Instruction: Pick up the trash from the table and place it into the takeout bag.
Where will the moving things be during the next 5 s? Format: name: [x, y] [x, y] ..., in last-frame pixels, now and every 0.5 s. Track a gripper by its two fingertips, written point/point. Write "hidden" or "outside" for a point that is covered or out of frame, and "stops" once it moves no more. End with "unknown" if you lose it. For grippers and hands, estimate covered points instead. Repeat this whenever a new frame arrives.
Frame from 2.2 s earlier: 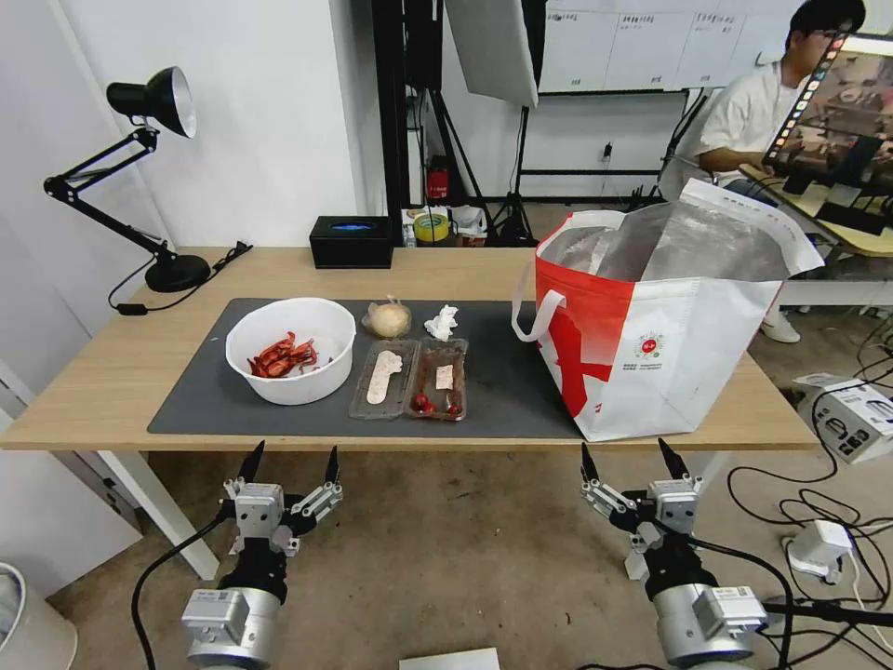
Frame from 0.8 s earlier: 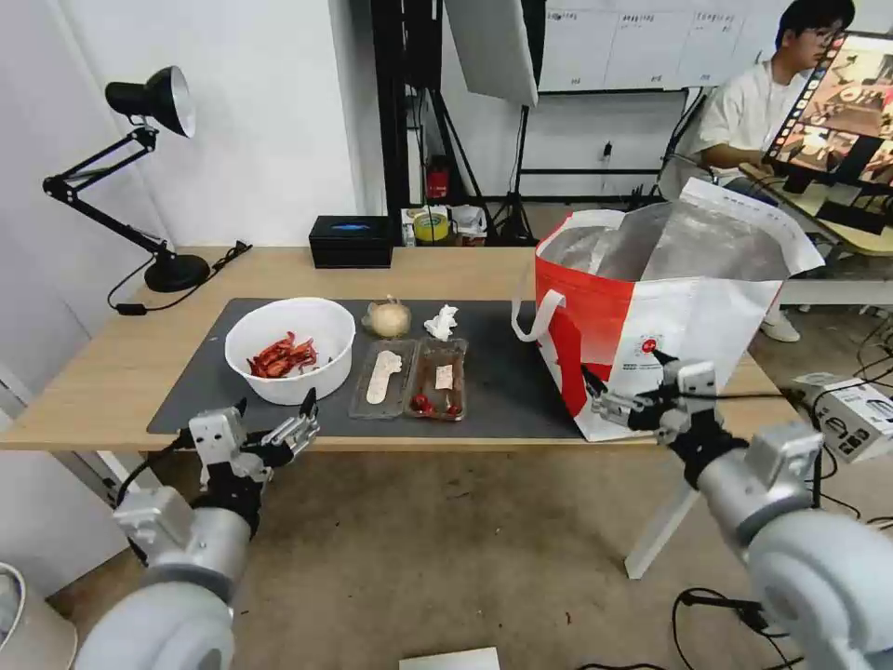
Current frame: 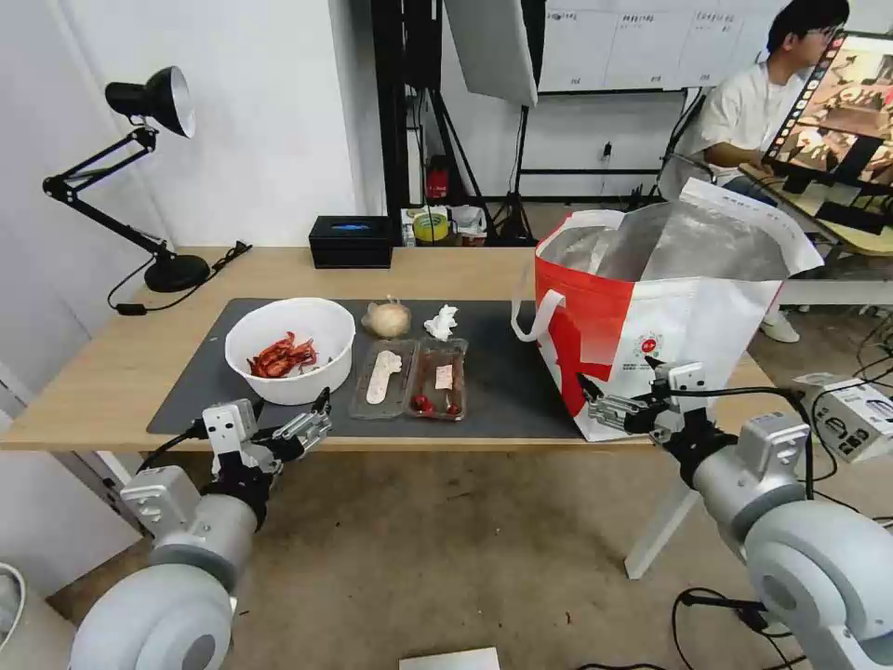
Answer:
robot's left gripper: [261, 405]/[328, 390] [278, 420]/[340, 402] [305, 433]/[357, 407] [348, 440]/[385, 400] [371, 433]/[405, 392] [384, 430]/[416, 389] [385, 429]/[417, 389] [384, 426]/[416, 386] [384, 422]/[414, 381] [386, 415]/[414, 373] [373, 396]/[399, 353]
robot's right gripper: [648, 362]/[580, 378] [646, 370]/[579, 385] [603, 389]/[543, 401] [580, 398]/[522, 412] [583, 396]/[525, 411] [587, 395]/[528, 410] [588, 396]/[529, 411] [587, 397]/[529, 412] [586, 400]/[527, 414] stops

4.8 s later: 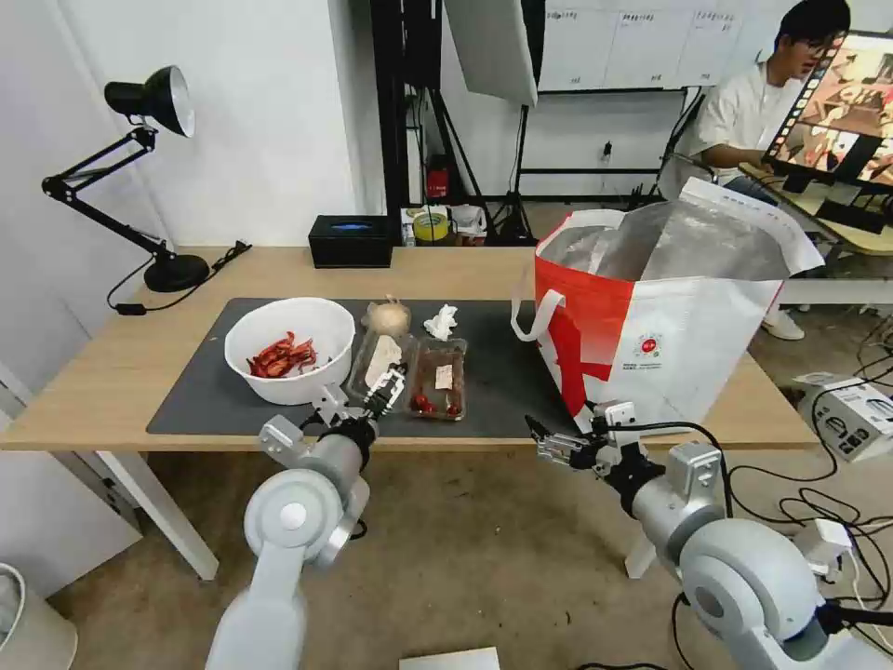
clear plastic clamshell container: [410, 375] [414, 371] [421, 369] [434, 369] [437, 374] stops
robot's left gripper: [378, 405]/[405, 363] [369, 387]/[394, 344] [378, 379]/[403, 337] [402, 384]/[431, 345] [391, 372]/[429, 343] [403, 364]/[438, 367] [437, 371]/[441, 373] [457, 386]/[458, 386] [453, 386]/[453, 387] [445, 386]/[445, 386] [441, 386]/[442, 386]
robot's right gripper: [587, 405]/[528, 420] [586, 407]/[526, 422] [588, 406]/[528, 421] [593, 405]/[533, 419] [594, 408]/[534, 421] [570, 385]/[513, 397] [562, 374]/[511, 375] [556, 383]/[517, 363] [531, 380]/[499, 354] [498, 367]/[462, 341] [479, 374]/[442, 349]

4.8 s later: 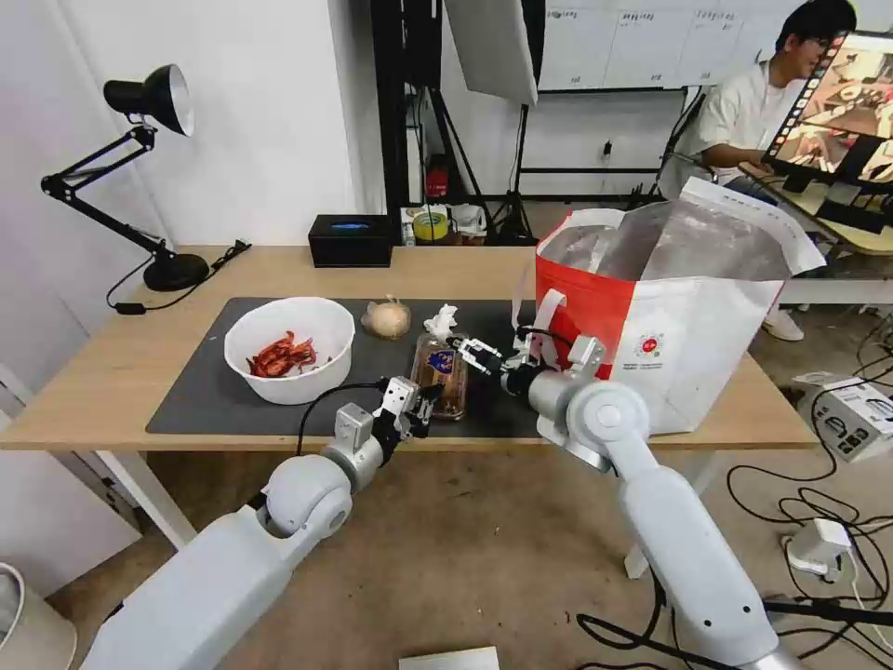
clear plastic clamshell container: [440, 377] [440, 377] [439, 377] [437, 377] [432, 378] [427, 378] [438, 362] [470, 294] [564, 204] [656, 196] [669, 229]
robot's left gripper: [441, 386]/[442, 386] [440, 385]/[440, 385] [436, 384]/[436, 384] [438, 385]/[438, 386] [433, 382]/[433, 382] [417, 387]/[417, 387] [399, 391]/[399, 391] [370, 391]/[395, 402] [319, 389]/[374, 411] [313, 399]/[370, 419] [323, 403]/[379, 423]
robot's right gripper: [487, 365]/[451, 340] [472, 375]/[435, 351] [457, 373]/[420, 349] [450, 376]/[418, 356] [437, 384]/[426, 378] [435, 376]/[435, 376] [443, 355]/[442, 355] [467, 289]/[467, 289] [556, 189]/[555, 189] [699, 182]/[699, 182] [684, 224]/[684, 224]

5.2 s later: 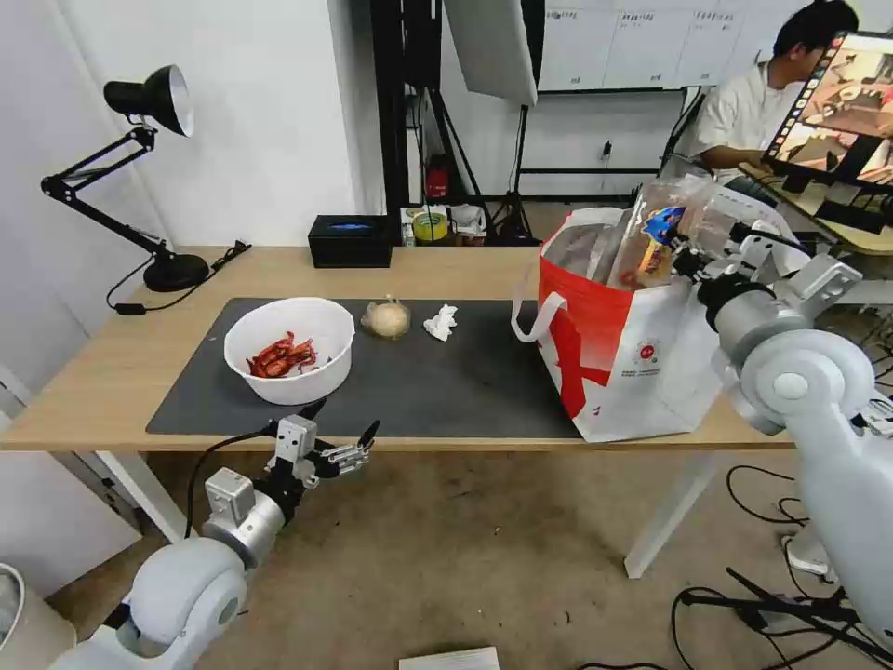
robot's left gripper: [322, 402]/[379, 423] [327, 399]/[383, 421] [321, 392]/[377, 413] [302, 386]/[360, 405] [283, 389]/[343, 406] [274, 408]/[333, 423] [268, 426]/[328, 439] [266, 437]/[327, 449] stops
robot's right gripper: [672, 234]/[672, 234] [677, 243]/[658, 232] [669, 230]/[624, 209] [600, 227]/[545, 245] [572, 325]/[519, 351] [589, 395]/[535, 411] [586, 431]/[531, 442] [591, 438]/[535, 447] [583, 433]/[528, 442] [525, 401]/[473, 416] [468, 336]/[416, 345]

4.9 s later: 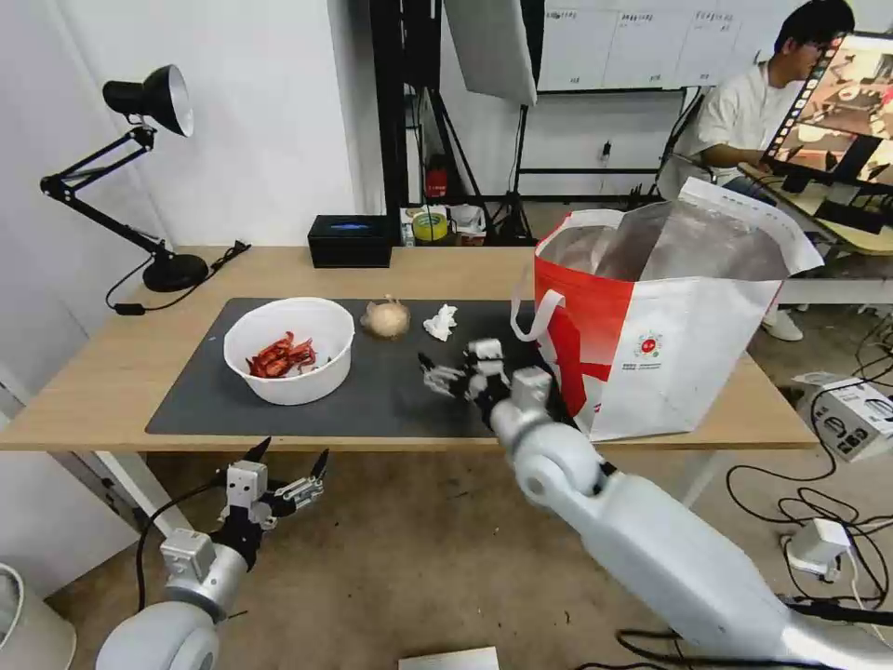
crumpled white tissue: [441, 322] [441, 322] hidden hidden hidden hidden hidden hidden hidden hidden [442, 201]
robot's left gripper: [267, 441]/[327, 452] [269, 446]/[329, 456] [273, 454]/[334, 466] [276, 459]/[336, 471] [281, 461]/[342, 474] [283, 460]/[344, 473] [284, 459]/[344, 472] [284, 458]/[345, 471] [281, 457]/[342, 470] [279, 461]/[341, 475] [277, 463]/[339, 476]
robot's right gripper: [475, 352]/[424, 363] [453, 319]/[402, 322] [465, 310]/[417, 309] [470, 309]/[424, 310] [466, 316]/[420, 320] [467, 323]/[422, 327] [453, 327]/[429, 329] [440, 322]/[439, 322] [424, 304]/[424, 304] [403, 273]/[403, 273] [437, 204]/[437, 204]

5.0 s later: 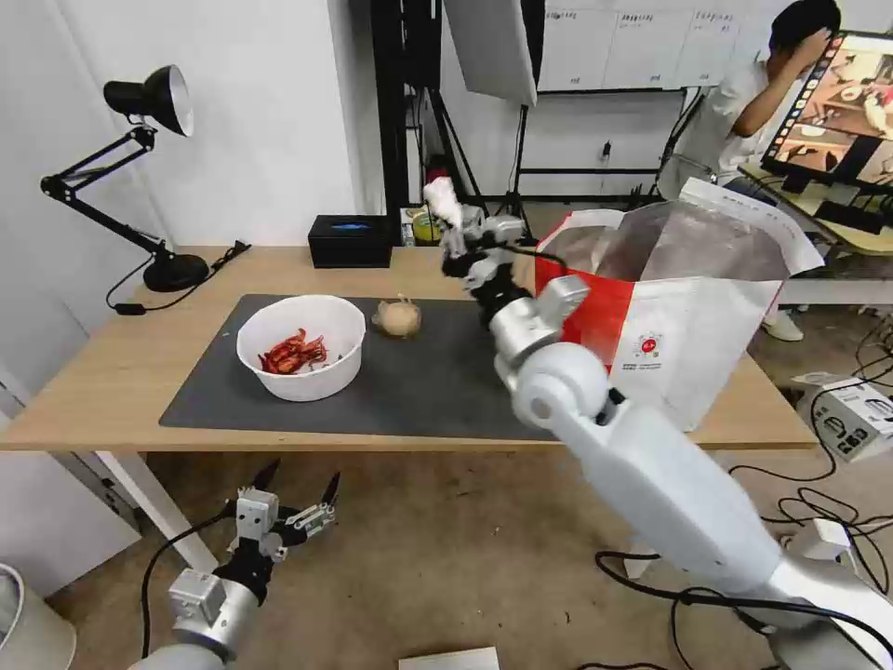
crumpled white tissue: [442, 201] [552, 185] [643, 177] [617, 242] hidden hidden hidden hidden hidden hidden hidden
robot's left gripper: [277, 463]/[339, 476] [283, 462]/[346, 475] [293, 460]/[356, 474] [297, 462]/[359, 477] [299, 458]/[361, 473] [299, 453]/[361, 468] [300, 449]/[361, 464] [298, 449]/[360, 464] [302, 452]/[363, 467] [303, 454]/[364, 469] [296, 449]/[358, 465]
robot's right gripper: [437, 204]/[437, 204] [566, 156]/[565, 156] [633, 185]/[633, 185] [663, 206]/[631, 204] [666, 222]/[603, 219] [588, 217]/[531, 225] [534, 317]/[482, 339] [564, 386]/[507, 397] [599, 442]/[536, 448] [598, 461]/[536, 464] [565, 425]/[506, 432]

